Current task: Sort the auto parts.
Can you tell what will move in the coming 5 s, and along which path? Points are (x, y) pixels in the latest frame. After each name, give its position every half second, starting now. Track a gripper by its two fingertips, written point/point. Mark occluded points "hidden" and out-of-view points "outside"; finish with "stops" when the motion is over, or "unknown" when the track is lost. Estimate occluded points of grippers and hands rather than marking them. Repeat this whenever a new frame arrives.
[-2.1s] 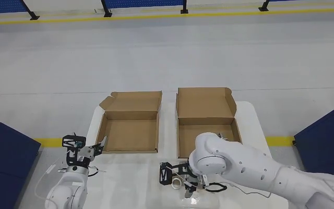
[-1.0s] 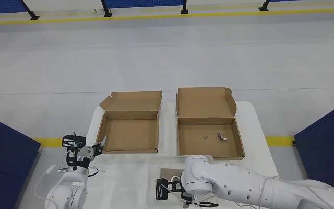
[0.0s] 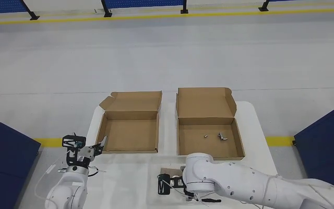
small silver metal fitting: hidden hidden hidden hidden hidden hidden hidden hidden hidden (185, 174) (190, 168)
robot's right gripper: (188, 203)/(187, 166) (187, 202)/(186, 169) (188, 199)/(187, 182) (188, 203)/(187, 186) (187, 203)/(187, 187) (188, 200)/(187, 191) (187, 195)/(187, 194) (186, 184)/(186, 184) (182, 182)/(182, 181) (186, 174)/(186, 173) (191, 171)/(192, 170)

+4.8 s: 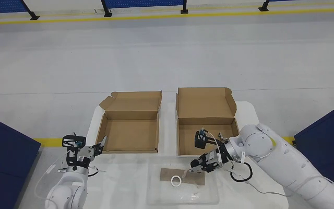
small silver metal fitting: (190, 171) (191, 164) (191, 158) (205, 158) (221, 159) (237, 160) (228, 156) (219, 151) (219, 150) (226, 151) (233, 152)
robot's right gripper: (192, 170)/(192, 170) (186, 164)/(186, 164) (194, 157)/(193, 157) (206, 157)/(205, 157) (233, 169)/(232, 169) (240, 159)/(239, 160) (238, 155)/(237, 155) (217, 147)/(216, 148) (228, 156)/(227, 157) (216, 153)/(215, 153) (236, 152)/(235, 153)

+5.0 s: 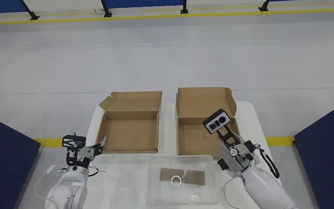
small silver metal fitting: (233, 152) (229, 152) (225, 152) (220, 154) (212, 158) (211, 157) (211, 151) (212, 141) (213, 134) hidden hidden
robot's right gripper: (236, 152)/(235, 153) (229, 153)/(228, 154) (222, 152)/(221, 153) (225, 153)/(224, 153) (215, 158)/(215, 158) (210, 156)/(210, 156) (212, 158)/(213, 158) (213, 149)/(213, 149) (213, 131)/(213, 131) (210, 134)/(210, 134) (213, 134)/(214, 134)

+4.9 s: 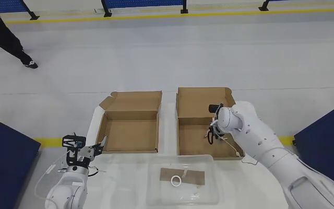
robot's left gripper: (76, 132)/(109, 136) (76, 132)/(109, 136) (76, 132)/(109, 136) (76, 132)/(109, 136) (76, 132)/(109, 136) (76, 132)/(109, 136) (76, 132)/(109, 136) (76, 132)/(109, 136) (78, 130)/(112, 136) (88, 131)/(119, 143) (117, 133)/(142, 160)
robot's right gripper: (213, 134)/(213, 134) (213, 134)/(213, 134) (211, 134)/(212, 134) (202, 129)/(217, 131) (194, 121)/(219, 126) (214, 131)/(228, 135) (231, 145)/(229, 146) (232, 149)/(228, 148) stops

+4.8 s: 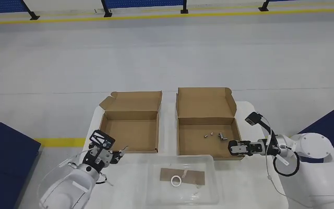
robot's left gripper: (100, 130)/(130, 148) (120, 134)/(144, 163) (135, 144)/(151, 179) (140, 153)/(157, 188) (166, 161)/(176, 200) (167, 162)/(176, 200) (176, 163)/(181, 199) (176, 162)/(181, 197) (172, 162)/(177, 195) (171, 161)/(176, 194) (172, 169)/(175, 187)

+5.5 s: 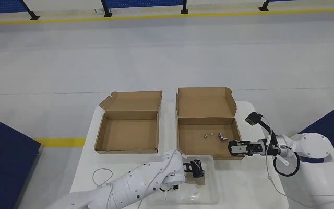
robot's left gripper: (174, 171)/(177, 187) (175, 171)/(177, 186) (175, 170)/(176, 181) (175, 170)/(177, 181) (175, 172)/(177, 183) (176, 173)/(177, 183) (177, 176)/(177, 177) (181, 172)/(182, 173) (182, 168)/(182, 169) (191, 165)/(191, 166) (191, 169)/(191, 170)

